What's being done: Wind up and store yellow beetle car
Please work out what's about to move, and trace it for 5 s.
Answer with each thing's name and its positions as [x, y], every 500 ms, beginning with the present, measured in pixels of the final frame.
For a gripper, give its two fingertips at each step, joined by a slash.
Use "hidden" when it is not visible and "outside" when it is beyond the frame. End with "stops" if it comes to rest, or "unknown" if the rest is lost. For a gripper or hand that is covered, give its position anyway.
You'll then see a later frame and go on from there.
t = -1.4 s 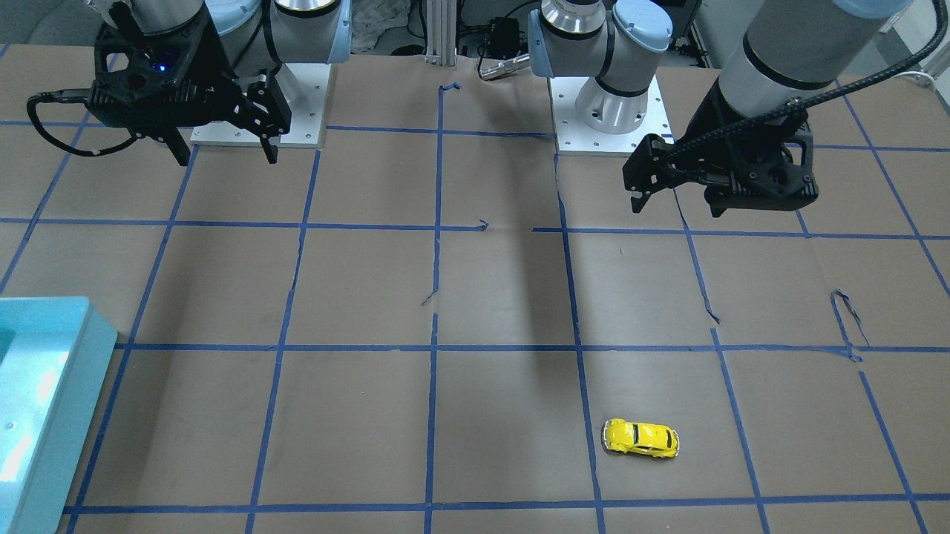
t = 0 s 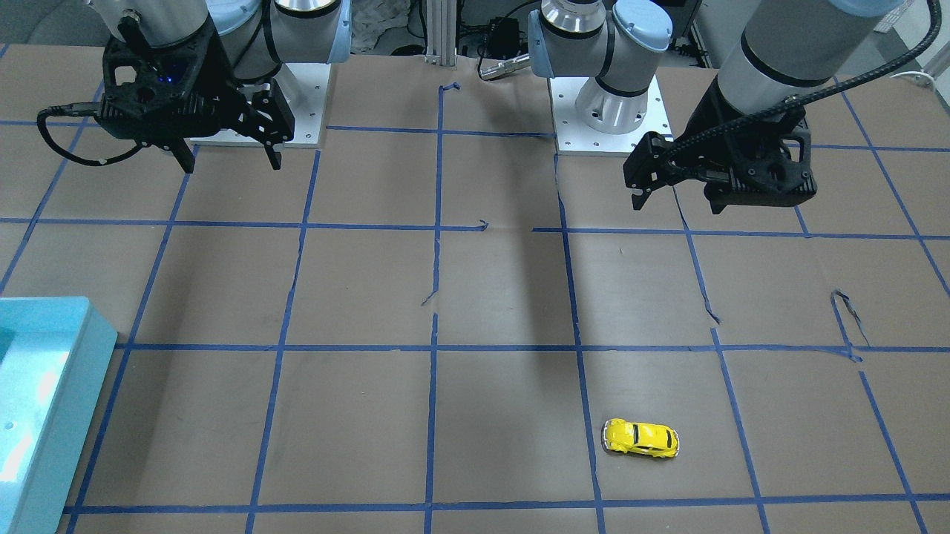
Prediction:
robot's left gripper: [708, 209]/[637, 206] [709, 209]/[638, 207] [709, 209]/[639, 207] [709, 211]/[638, 210] [712, 229]/[643, 230] [718, 268]/[657, 288] [705, 321]/[662, 361] [687, 356]/[662, 406] [670, 374]/[660, 428] [660, 394]/[654, 448] [655, 409]/[653, 464]

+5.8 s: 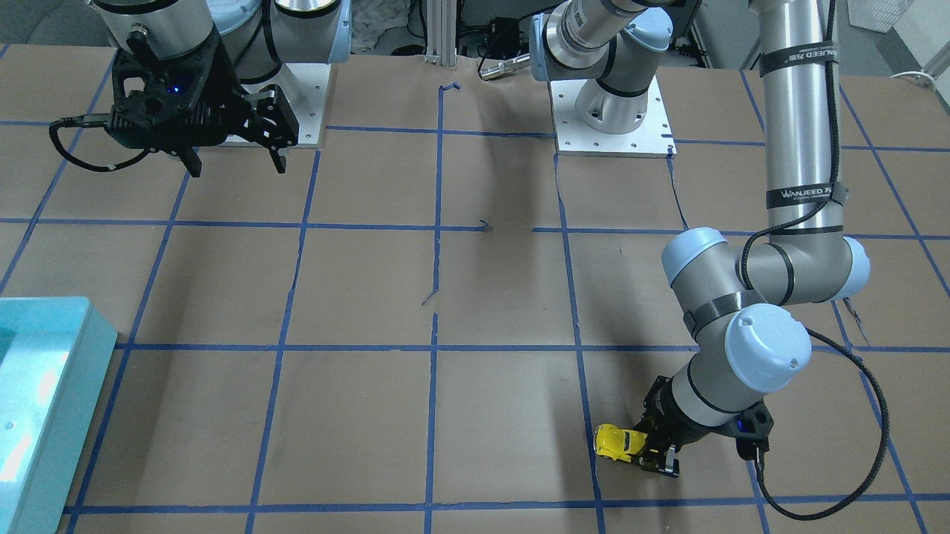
yellow beetle toy car: [632, 445] [578, 436] [552, 431] [548, 429] [545, 427] [576, 431] [609, 434] [646, 431] [684, 427] [720, 423] [711, 419]
robot's left gripper: [638, 433]/[637, 460] [602, 427]/[604, 454] [524, 406]/[527, 434] [523, 404]/[525, 431] [547, 411]/[550, 438] [580, 418]/[584, 445] [614, 420]/[619, 447] [651, 420]/[656, 447] [685, 416]/[690, 442] [724, 410]/[727, 436] [737, 402]/[744, 448]

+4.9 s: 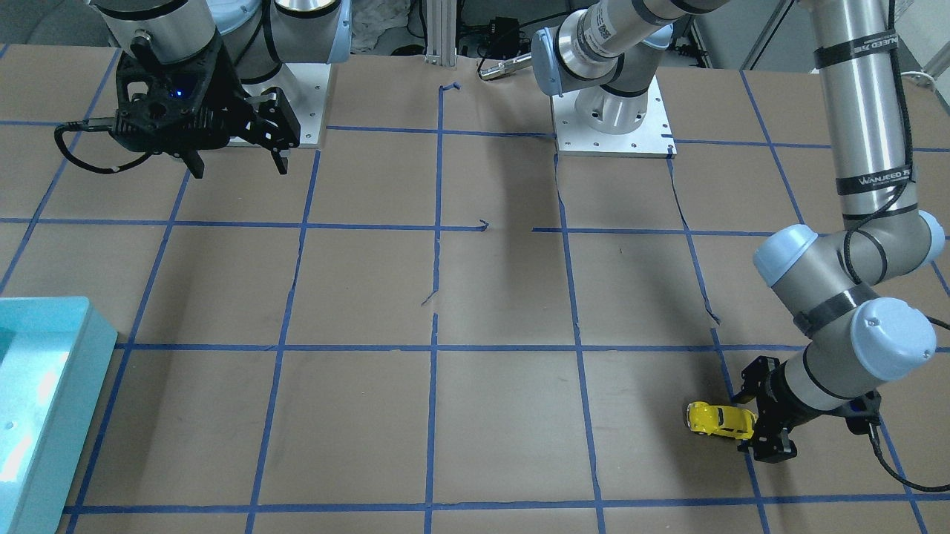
yellow beetle toy car: [723, 421] [650, 410] [578, 398] [475, 382] [396, 371] [393, 370] stops
robot's left gripper: [735, 407]/[741, 443] [745, 397]/[755, 453] [758, 380]/[752, 434] [782, 346]/[737, 383] [778, 307]/[720, 337] [766, 280]/[699, 295] [762, 237]/[692, 245] [747, 230]/[674, 230] [728, 231]/[655, 227] [722, 232]/[650, 228] [719, 231]/[648, 226]
robot's right gripper: [282, 168]/[206, 173] [283, 168]/[207, 173] [283, 168]/[207, 172] [283, 168]/[207, 172] [283, 168]/[207, 173] [277, 175]/[198, 185] [318, 230]/[247, 250] [394, 288]/[345, 334] [400, 297]/[380, 350] [399, 318]/[390, 369] [400, 337]/[392, 388]

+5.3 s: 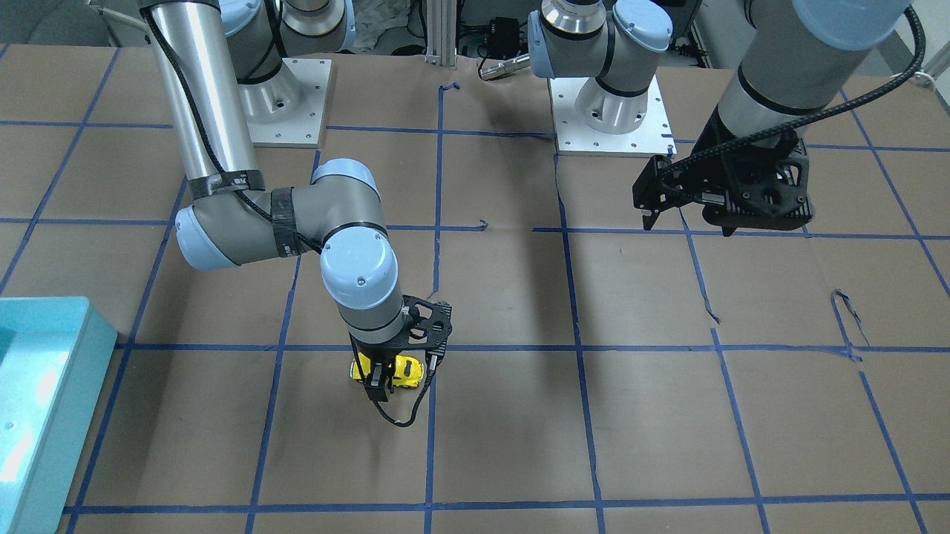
yellow beetle toy car: [387, 369] [337, 366] [287, 363] [227, 358] [89, 337] [3, 323] hidden hidden [2, 386] [7, 400] [14, 404]
robot's right gripper: [400, 337]/[391, 386] [398, 351]/[393, 376] [373, 351]/[367, 377] [228, 341]/[226, 370] [51, 331]/[62, 355] outside outside outside outside/[9, 397] outside/[20, 400] outside/[29, 397]

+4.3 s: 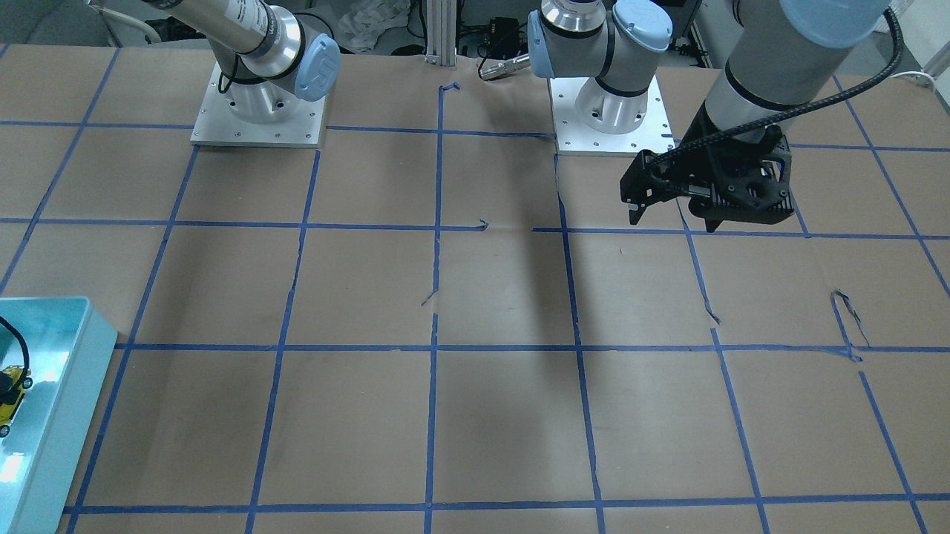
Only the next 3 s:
robot's right gripper: outside/[18, 400] outside/[31, 399] outside/[23, 380] [41, 330]/[75, 362] [187, 293]/[196, 343] [252, 272]/[219, 326] [265, 257]/[195, 289]

